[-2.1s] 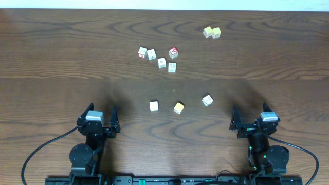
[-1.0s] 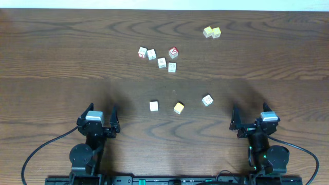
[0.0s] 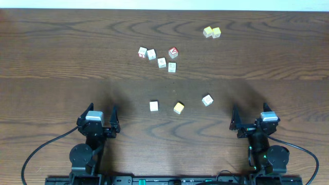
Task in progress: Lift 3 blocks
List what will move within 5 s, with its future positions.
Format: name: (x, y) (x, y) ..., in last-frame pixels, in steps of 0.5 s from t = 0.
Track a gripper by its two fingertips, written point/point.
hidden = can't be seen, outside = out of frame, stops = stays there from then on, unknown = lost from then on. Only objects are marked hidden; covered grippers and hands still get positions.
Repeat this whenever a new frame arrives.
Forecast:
robot's left gripper: (94, 105)/(114, 106) (94, 105)/(114, 106) (94, 105)/(114, 106) (94, 105)/(114, 106) (94, 105)/(114, 106) (94, 105)/(114, 106) (94, 105)/(114, 106) (105, 102)/(125, 108) (123, 105)/(141, 119) (121, 80)/(138, 92) (121, 79)/(137, 83)
robot's right gripper: (235, 106)/(263, 104) (235, 106)/(263, 104) (235, 106)/(263, 104) (235, 106)/(263, 104) (235, 106)/(263, 104) (235, 106)/(263, 104) (235, 106)/(263, 104) (235, 106)/(263, 104) (234, 103)/(258, 98) (236, 102)/(259, 96) (221, 77)/(242, 67)

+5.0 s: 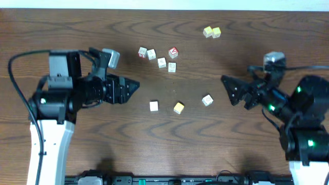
yellow-topped block: (179, 108) (179, 108) (179, 108) (179, 108) (179, 108) (179, 108) (179, 108) (180, 108) (183, 108) (185, 106) (185, 105)
robot's left gripper: (121, 79)/(137, 83) (117, 79)/(136, 82) (103, 86)/(124, 81) (113, 108)/(132, 102) (125, 103)/(143, 100) (106, 104)/(125, 98) stops
robot's right gripper: (221, 77)/(242, 67) (205, 85)/(222, 86) (196, 90)/(218, 89) (199, 87)/(218, 89) (184, 96)/(201, 96) (175, 105)/(192, 105) (172, 107)/(188, 113) (177, 106)/(188, 111) (179, 106)/(187, 109) (183, 103)/(188, 103) (182, 103)/(188, 103)

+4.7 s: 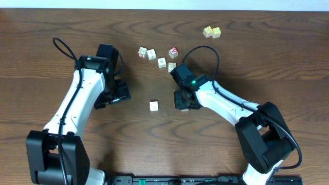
robot's right gripper: (182, 104)/(187, 104) (180, 103)/(191, 103) (193, 89)/(212, 87) (200, 106)/(214, 101) (203, 102)/(210, 99) (204, 104)/(211, 104) (202, 103)/(215, 104) (179, 101)/(194, 101) (179, 103)/(194, 105) (185, 104)/(193, 105) (188, 105)/(195, 105)

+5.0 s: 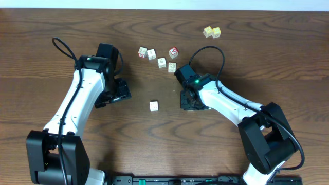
robot's right gripper: (188, 105)/(195, 105) (190, 104)/(196, 104) (192, 102)/(198, 102) (191, 103)/(196, 103) (188, 103)/(198, 103) (198, 94)/(214, 94) (201, 105)/(215, 104) (204, 106)/(210, 105) (203, 104)/(209, 105) stops

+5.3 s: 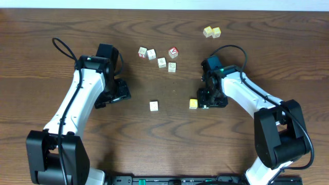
plain white block: (154, 106) (154, 106) (154, 106) (154, 106) (154, 106) (154, 106) (154, 106) (154, 106) (157, 106) (163, 106) (166, 107)
yellow-topped block: (193, 104) (193, 104) (193, 104) (193, 104) (192, 104) (187, 104) stops
white block with green markings: (206, 104) (206, 104) (206, 104) (206, 104) (204, 104) (195, 103) stops
robot's left gripper: (106, 105)/(124, 98) (118, 97)/(120, 96) (137, 103)/(155, 100) (138, 98)/(157, 98) (125, 101)/(143, 99) (125, 101)/(143, 99) (125, 101)/(142, 99) (138, 101)/(139, 101) (152, 107)/(152, 107) (158, 105)/(158, 105) (163, 105)/(163, 105)
robot's right gripper: (200, 105)/(212, 105) (215, 88)/(229, 90) (218, 87)/(233, 89) (214, 95)/(221, 97) (209, 104)/(211, 105) (200, 103)/(202, 103) (198, 105)/(200, 105) (205, 112)/(207, 112) stops

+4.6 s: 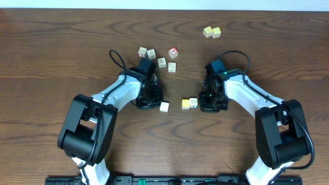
plain white block: (164, 107) (166, 107) (168, 107) (172, 105) (176, 103) stops
robot's left gripper: (159, 106)/(160, 105) (161, 106)/(162, 106) (156, 114)/(157, 113) (168, 107)/(168, 107) (166, 107)/(167, 107) (166, 93)/(167, 93) (169, 99)/(170, 99) (170, 102)/(171, 101) (170, 104)/(171, 104) (173, 106)/(174, 105) (167, 96)/(167, 96)

